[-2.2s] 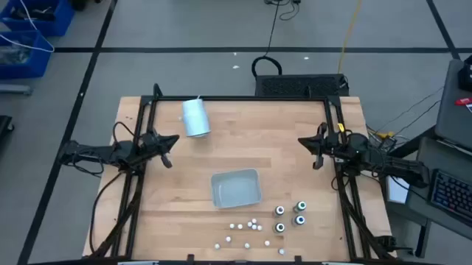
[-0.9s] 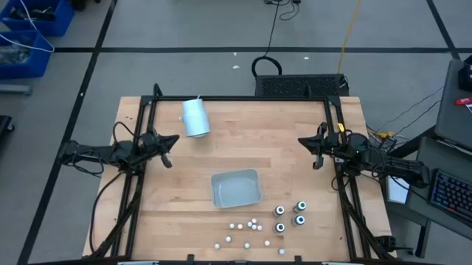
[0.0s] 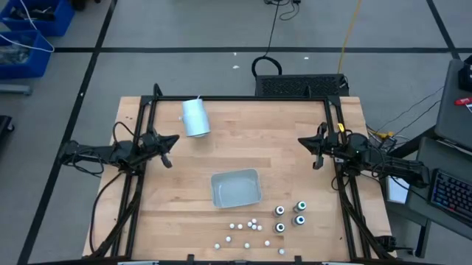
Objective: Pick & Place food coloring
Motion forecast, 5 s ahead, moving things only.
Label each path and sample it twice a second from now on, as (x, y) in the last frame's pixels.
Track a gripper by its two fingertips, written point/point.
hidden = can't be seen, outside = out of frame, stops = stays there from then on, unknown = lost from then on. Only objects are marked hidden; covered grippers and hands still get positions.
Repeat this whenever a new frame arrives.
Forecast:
green food coloring bottle: (299, 207) (299, 207) (299, 207) (299, 207) (299, 207) (299, 207) (299, 207) (299, 207) (299, 207) (299, 206) (297, 197)
robot's left gripper: (180, 136)/(181, 136) (180, 136)/(180, 136) (179, 134)/(180, 135) (180, 135)/(180, 135) (185, 144)/(185, 144) stops
robot's right gripper: (296, 142)/(296, 142) (296, 142)/(296, 142) (296, 141)/(296, 141) (299, 140)/(299, 140) (299, 152)/(299, 147) (305, 188)/(301, 177) (304, 208)/(298, 197) (304, 212)/(299, 202) (303, 210)/(298, 202) (302, 209)/(300, 204) (301, 201)/(298, 196)

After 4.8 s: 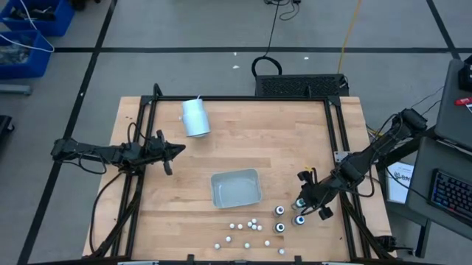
green food coloring bottle: (298, 204) (295, 183) (259, 182) (223, 181) (220, 183) stops
robot's left gripper: (187, 146)/(187, 147) (187, 146)/(187, 147) (187, 146)/(187, 147) (187, 147)/(187, 147) (187, 147)/(187, 147) (187, 147)/(187, 147) (188, 147)/(188, 147) (187, 147)/(188, 147) (187, 145)/(187, 145) (188, 150)/(188, 150) (192, 173)/(192, 173)
robot's right gripper: (301, 206)/(298, 201) (295, 185)/(294, 179) (249, 182)/(247, 176) (225, 184)/(222, 178) (220, 185)/(218, 180) (218, 186)/(217, 181) (215, 186)/(213, 178) (231, 177)/(228, 165) (276, 202)/(272, 189) (291, 207)/(289, 194) (279, 173)/(279, 166)

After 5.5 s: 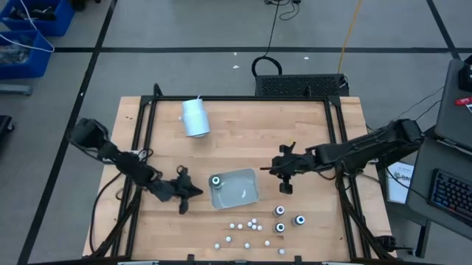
robot's left gripper: (204, 193)/(204, 194) (211, 191)/(211, 191) (214, 183)/(214, 184) (213, 181)/(213, 181) (212, 169)/(212, 169) stops
robot's right gripper: (269, 173)/(269, 172) (262, 180)/(262, 180) (260, 183)/(260, 183) (271, 177)/(271, 177) (295, 178)/(295, 178) (306, 219)/(304, 213) (307, 229)/(299, 213) (304, 230)/(297, 215) (300, 228)/(295, 216) (298, 227)/(294, 219) (299, 218)/(297, 212)

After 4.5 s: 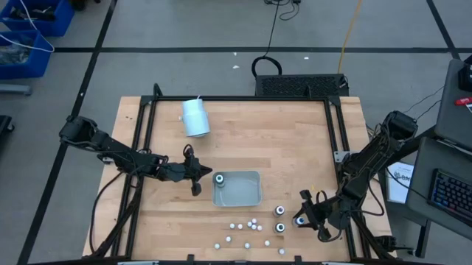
blue food coloring bottle: (298, 221) (297, 213) (272, 189) (237, 195) (225, 191) (224, 192) (222, 191) stops
robot's left gripper: (213, 170)/(213, 170) (213, 170)/(213, 170) (213, 167)/(213, 167) (206, 184)/(206, 184) (206, 184)/(206, 185) (208, 182)/(208, 183) stops
robot's right gripper: (298, 227)/(294, 219) (299, 218)/(297, 212) (268, 194)/(267, 187) (230, 201)/(229, 195) (219, 191)/(219, 186) (219, 194)/(218, 188) (218, 194)/(217, 188) (216, 194)/(216, 188) (215, 197)/(215, 190) (214, 196)/(213, 186) (221, 199)/(219, 187)

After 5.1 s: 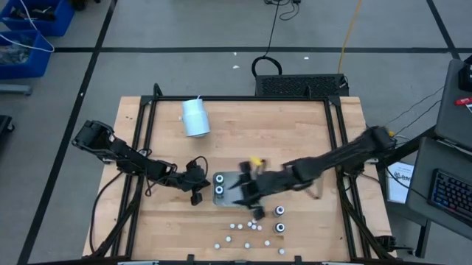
purple food coloring bottle: (278, 211) (278, 211) (278, 211) (278, 211) (278, 211) (278, 210) (272, 205) (252, 192) (232, 178) (228, 180) (228, 180)
robot's right gripper: (233, 200)/(230, 188) (284, 188)/(283, 187) (287, 209)/(284, 202) (283, 215)/(278, 202) (279, 217)/(275, 206) (278, 214)/(276, 209) (271, 206)/(269, 200) (238, 183)/(238, 177) (228, 178)/(228, 173) (226, 180)/(226, 175) (224, 182)/(224, 171)

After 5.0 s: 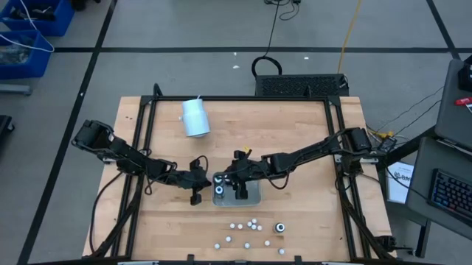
teal food coloring bottle: (279, 228) (279, 228) (279, 228) (279, 228) (279, 228) (279, 228) (279, 228) (277, 229) (262, 217) (240, 195) (232, 191)
robot's right gripper: (224, 182)/(224, 171) (249, 183)/(246, 168) (288, 231)/(280, 216) (284, 231)/(278, 216) (281, 237)/(275, 222) (280, 236)/(275, 221) (280, 233)/(276, 222) (279, 231)/(277, 224) (263, 226)/(261, 219) (236, 195)/(236, 189) (229, 189)/(230, 183)

